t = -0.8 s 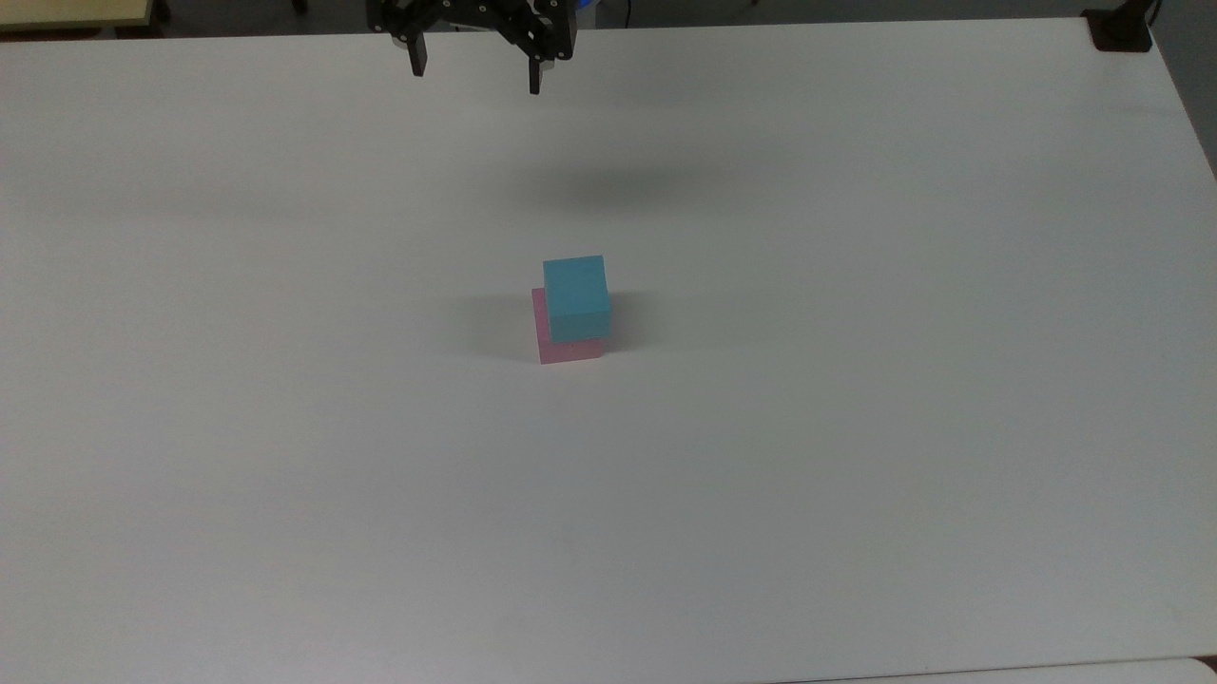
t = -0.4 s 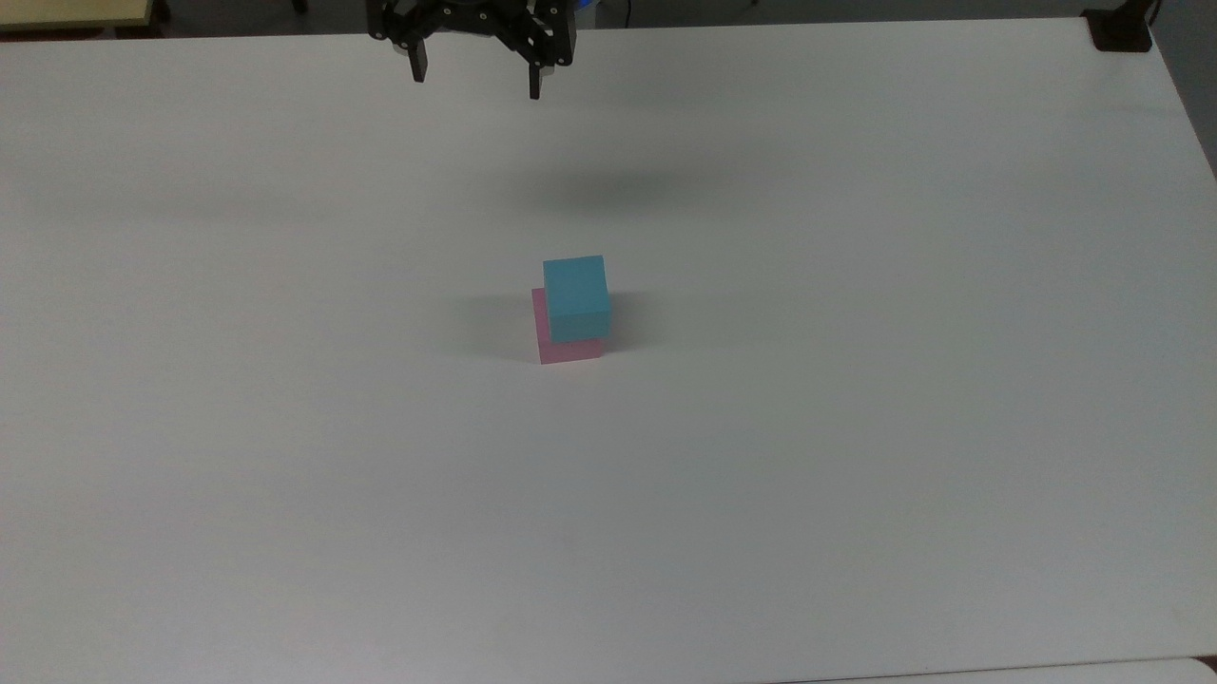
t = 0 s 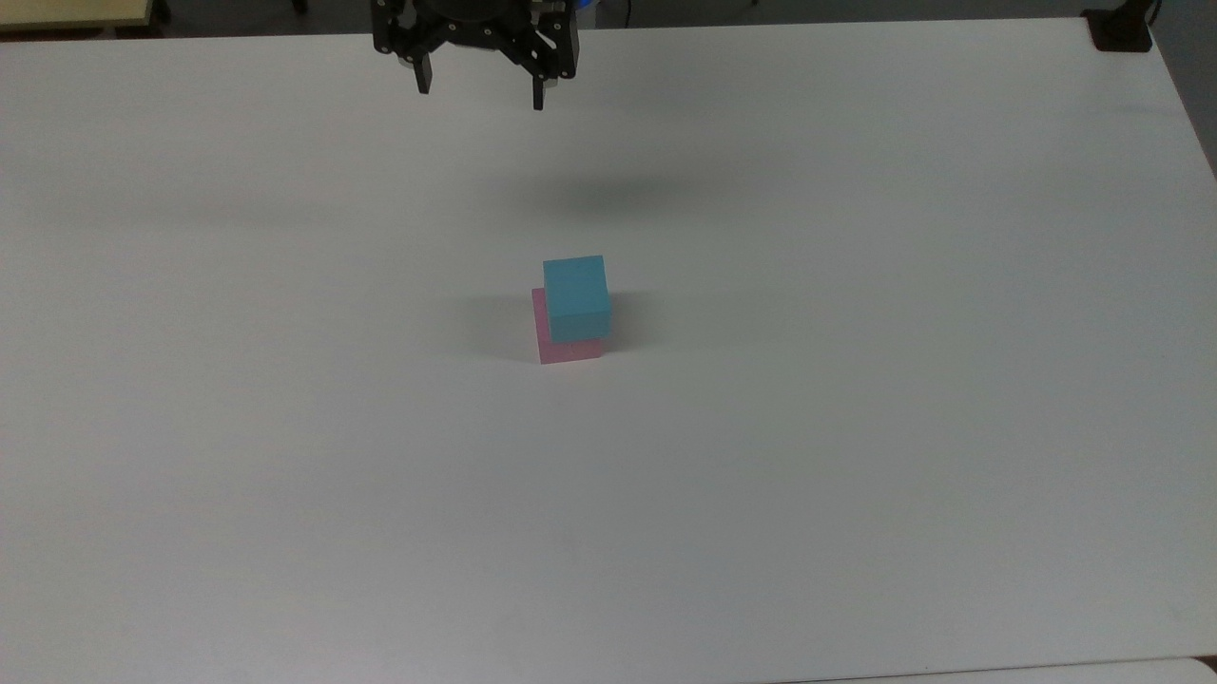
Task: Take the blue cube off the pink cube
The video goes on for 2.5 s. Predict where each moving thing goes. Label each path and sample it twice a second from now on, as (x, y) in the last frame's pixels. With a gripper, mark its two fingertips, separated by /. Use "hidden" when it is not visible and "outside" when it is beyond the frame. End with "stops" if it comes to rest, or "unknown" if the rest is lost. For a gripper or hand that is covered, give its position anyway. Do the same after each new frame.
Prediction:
blue cube: (578, 298) (578, 298) (578, 298) (579, 298) (488, 300) (401, 325)
gripper: (432, 89)/(534, 104) (489, 205)/(585, 206) (535, 278)/(624, 274) (550, 308)/(612, 306) (479, 290)/(533, 290) (347, 347)/(411, 353)

